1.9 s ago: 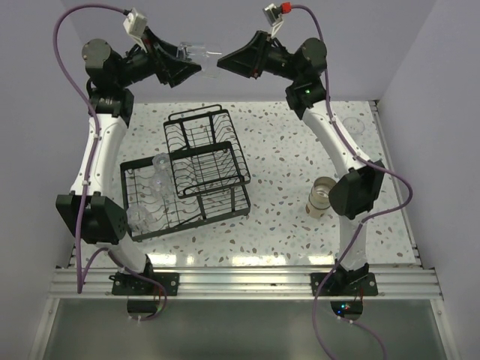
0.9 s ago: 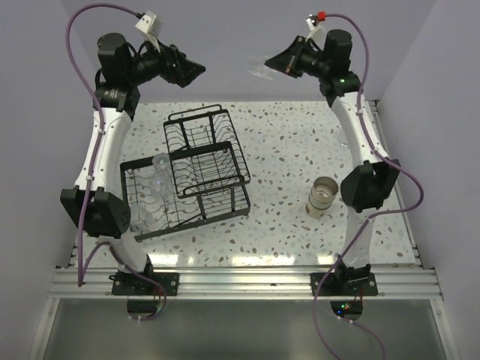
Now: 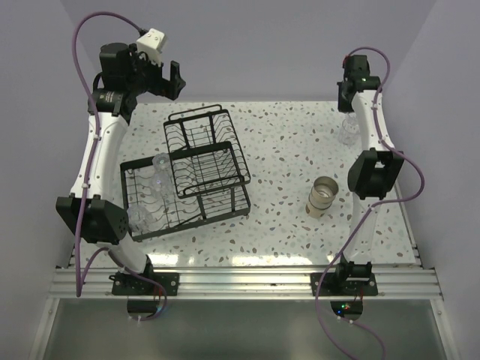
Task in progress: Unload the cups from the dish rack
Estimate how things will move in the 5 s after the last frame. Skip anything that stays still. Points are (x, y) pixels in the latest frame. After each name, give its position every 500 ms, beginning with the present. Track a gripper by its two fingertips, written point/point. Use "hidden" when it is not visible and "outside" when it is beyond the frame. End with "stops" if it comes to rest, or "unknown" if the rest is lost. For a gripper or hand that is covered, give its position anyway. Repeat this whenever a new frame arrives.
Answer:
robot's left gripper: (159, 70)/(185, 82) (159, 70)/(184, 82) (158, 72)/(184, 84) (133, 96)/(160, 103) (132, 141)/(156, 152) (149, 174)/(168, 191) (155, 167)/(172, 183) (154, 172)/(172, 189) (152, 176)/(171, 191) stops
robot's right gripper: (348, 112)/(349, 112) (347, 125)/(348, 125) (337, 127)/(356, 128) (337, 118)/(362, 120) (340, 102)/(367, 104) (341, 103)/(369, 105) stops

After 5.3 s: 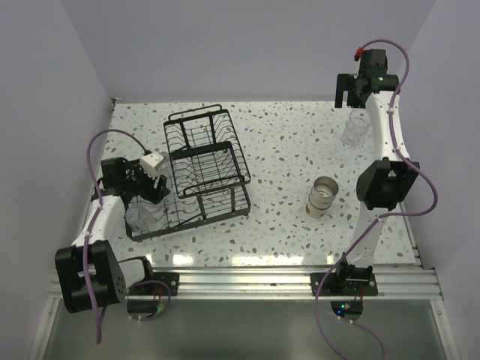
clear plastic cup: (161, 187) (139, 170) (132, 108) (167, 71) (183, 70) (187, 71) (249, 87) (322, 106) (358, 117) (356, 122) (359, 123)
robot's left gripper: (156, 180)/(169, 191) (132, 165)/(148, 174) (105, 82)/(124, 88) (164, 59)/(176, 70) (174, 55)/(185, 67) (182, 60)/(191, 72) (174, 65)/(192, 79) (147, 75)/(175, 88) (148, 90)/(175, 102) stops
robot's right gripper: (341, 106)/(368, 107) (337, 100)/(364, 101) (301, 70)/(324, 72) (222, 55)/(226, 55) (207, 66)/(207, 69) (199, 71)/(199, 71) (215, 76)/(215, 76) (314, 90)/(315, 90) (353, 104)/(354, 104) (353, 114)/(353, 114) (354, 115)/(355, 115)

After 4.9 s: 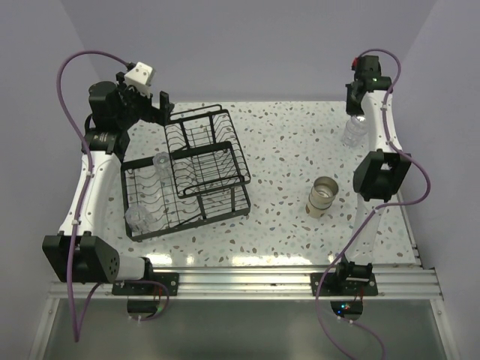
clear plastic cup: (163, 166) (163, 166) (163, 166) (163, 166) (163, 166) (163, 166) (163, 166) (163, 166) (162, 166) (152, 161) (124, 133)
robot's left gripper: (147, 92)/(173, 104) (147, 92)/(174, 105) (148, 94)/(174, 106) (146, 100)/(172, 110) (130, 127)/(155, 135) (148, 149)/(162, 168) (159, 150)/(168, 172) (164, 155)/(170, 171) (165, 157)/(171, 172) (151, 156)/(159, 171) (120, 131)/(134, 143)
robot's right gripper: (354, 115)/(355, 115) (352, 115)/(357, 115) (344, 118)/(362, 119) (341, 107)/(367, 108) (340, 93)/(369, 94) (342, 97)/(371, 96) (337, 97)/(367, 94) (341, 98)/(371, 94) (339, 98)/(369, 93) (330, 96)/(360, 90) (319, 84)/(349, 78)

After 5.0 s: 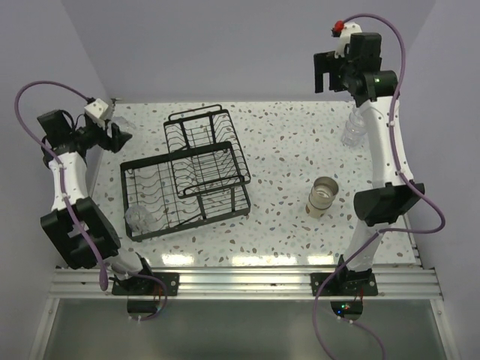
clear plastic cup: (121, 130) (141, 73) (168, 64) (181, 67) (190, 72) (273, 76) hidden hidden hidden (364, 113) (367, 112)
robot's left gripper: (116, 122)/(131, 133) (133, 59)/(150, 75) (163, 49)/(176, 69) (175, 53)/(187, 73) (182, 60)/(193, 80) (174, 63)/(193, 85) (167, 79)/(189, 98) (163, 90)/(185, 108) stops
robot's right gripper: (316, 82)/(346, 77) (253, 66)/(267, 61) (208, 70)/(209, 72) (203, 64)/(202, 65) (199, 68)/(199, 68) (266, 70)/(267, 70) (360, 83)/(361, 83) (358, 95)/(360, 95) (356, 101)/(357, 101) (359, 106)/(360, 106) (355, 107)/(364, 109)

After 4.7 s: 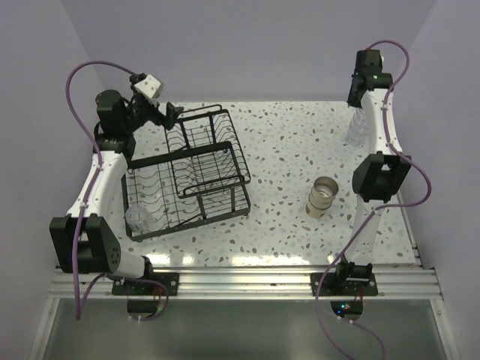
clear plastic cup: (139, 219) (139, 219) (139, 219) (139, 219) (139, 219) (139, 219) (139, 219) (139, 218) (135, 201) (122, 131) (173, 68)
robot's left gripper: (160, 89)/(183, 107) (160, 89)/(183, 107) (161, 90)/(183, 108) (161, 93)/(183, 111) (114, 104)/(142, 115) (122, 170)/(143, 189) (129, 212)/(146, 230) (134, 210)/(149, 224) (132, 196)/(146, 208) (103, 118)/(124, 129) (164, 54)/(179, 68)
robot's right gripper: (359, 107)/(360, 107) (352, 108)/(366, 110) (347, 104)/(368, 108) (346, 92)/(372, 94) (332, 66)/(363, 67) (312, 88)/(341, 85) (319, 86)/(351, 83) (320, 89)/(351, 86) (317, 82)/(347, 80) (290, 70)/(315, 61) (250, 69)/(261, 61)

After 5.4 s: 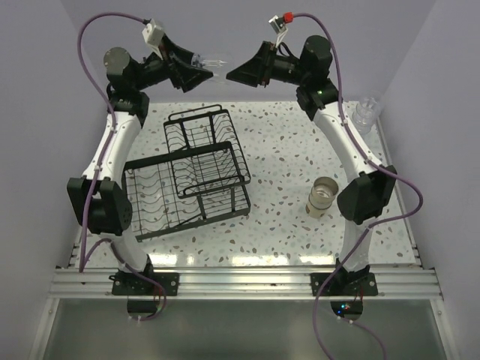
clear plastic cup: (212, 68) (220, 71) (227, 74) hidden hidden hidden hidden (368, 105) stops
robot's left gripper: (204, 58)/(211, 71) (210, 54)/(215, 70) (213, 59)/(221, 77) (205, 57)/(220, 74) (182, 75)/(201, 91) (170, 77)/(189, 90) (170, 77)/(189, 91) stops
robot's right gripper: (227, 76)/(232, 74) (229, 65)/(230, 65) (232, 70)/(232, 70) (299, 67)/(300, 67) (357, 72)/(357, 72) (367, 82)/(368, 82) (362, 90)/(362, 90) (364, 94)/(365, 94) (368, 90)/(369, 90) stops

